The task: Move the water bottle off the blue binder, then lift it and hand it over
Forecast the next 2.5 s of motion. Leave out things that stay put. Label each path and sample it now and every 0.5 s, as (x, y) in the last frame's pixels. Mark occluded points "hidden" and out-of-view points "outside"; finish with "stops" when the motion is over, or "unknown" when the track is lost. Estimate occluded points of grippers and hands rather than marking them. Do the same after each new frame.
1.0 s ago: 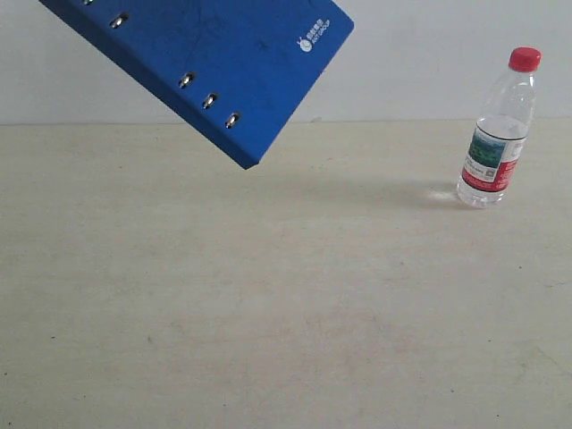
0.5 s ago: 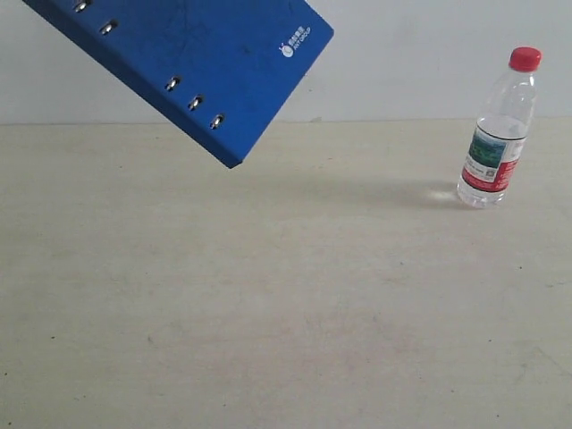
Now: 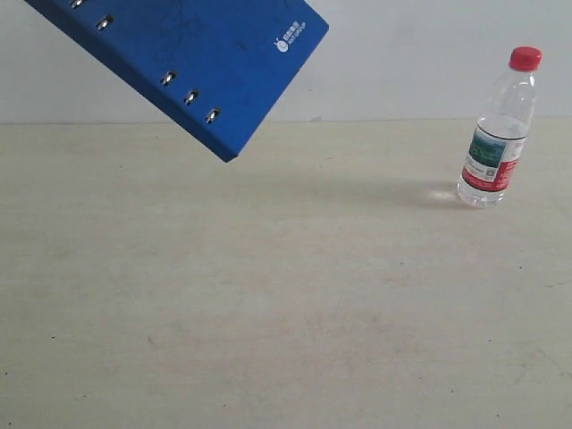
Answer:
blue binder: (190, 51) (186, 53) (182, 56) (178, 62) (180, 63) (160, 72)

